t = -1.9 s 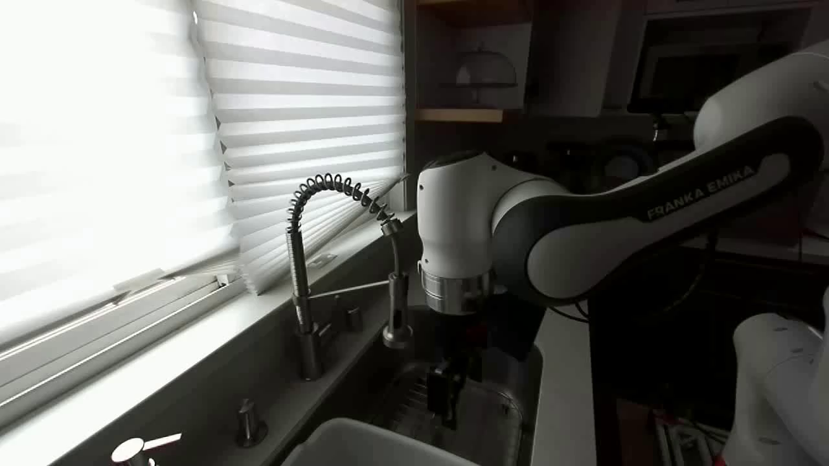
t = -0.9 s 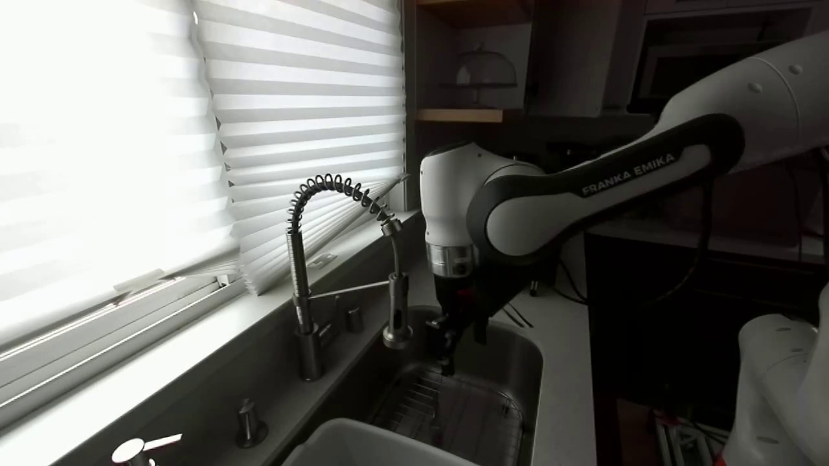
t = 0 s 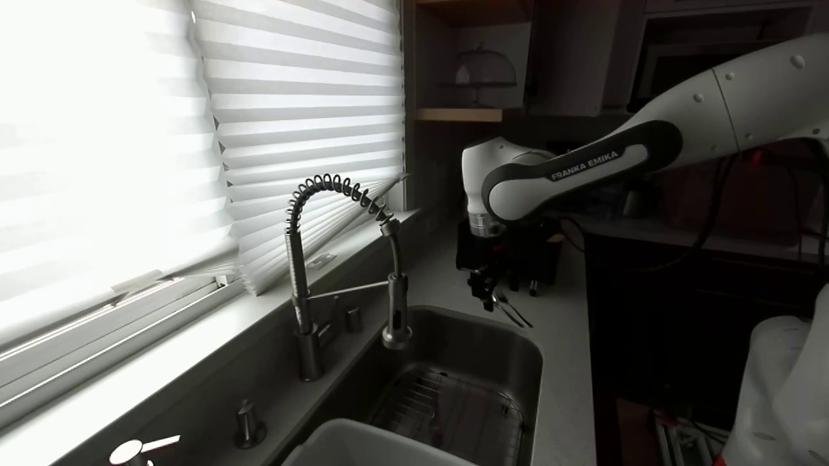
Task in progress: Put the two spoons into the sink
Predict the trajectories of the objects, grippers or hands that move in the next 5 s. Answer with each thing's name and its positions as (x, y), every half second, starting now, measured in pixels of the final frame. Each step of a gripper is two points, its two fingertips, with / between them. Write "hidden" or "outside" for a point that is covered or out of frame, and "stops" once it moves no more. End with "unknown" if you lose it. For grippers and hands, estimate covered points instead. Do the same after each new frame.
gripper: (513, 290)/(491, 309) (511, 291)/(488, 311) (524, 279)/(504, 300) (530, 280)/(514, 297) (525, 291)/(506, 307) (518, 301)/(496, 311) (521, 304)/(498, 313) (518, 309)/(501, 315) (511, 310)/(504, 313) stops

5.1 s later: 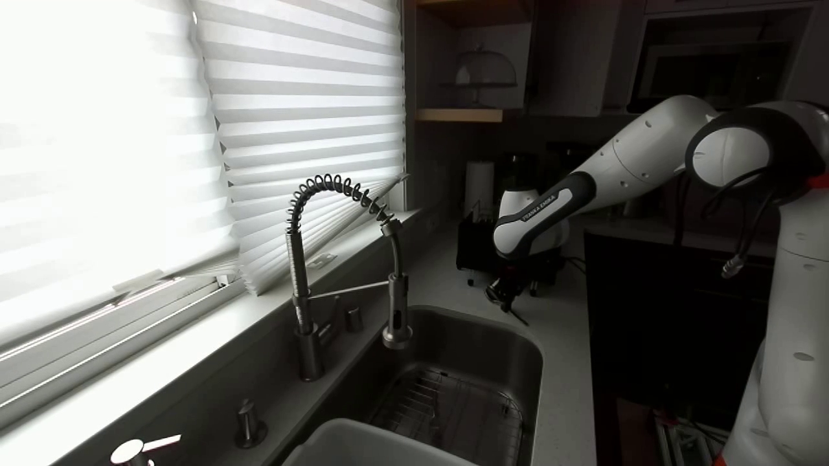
metal spoon: (505, 307) (492, 300) (475, 318) (463, 338) (456, 357) (448, 375) (441, 391) (434, 405) (429, 414) stops
metal spoon: (509, 308) (496, 300) (478, 317) (467, 336) (460, 355) (452, 374) (445, 389) (438, 404) (433, 413) stops
gripper: (507, 310)/(505, 311) (495, 302)/(493, 303) (481, 312)/(479, 314) (473, 329)/(472, 332) (472, 334)/(471, 336) (455, 373)/(454, 375) (437, 387)/(436, 389) (431, 397)/(429, 398) (429, 404)/(427, 406) (431, 400)/(421, 409) (427, 377)/(405, 394)

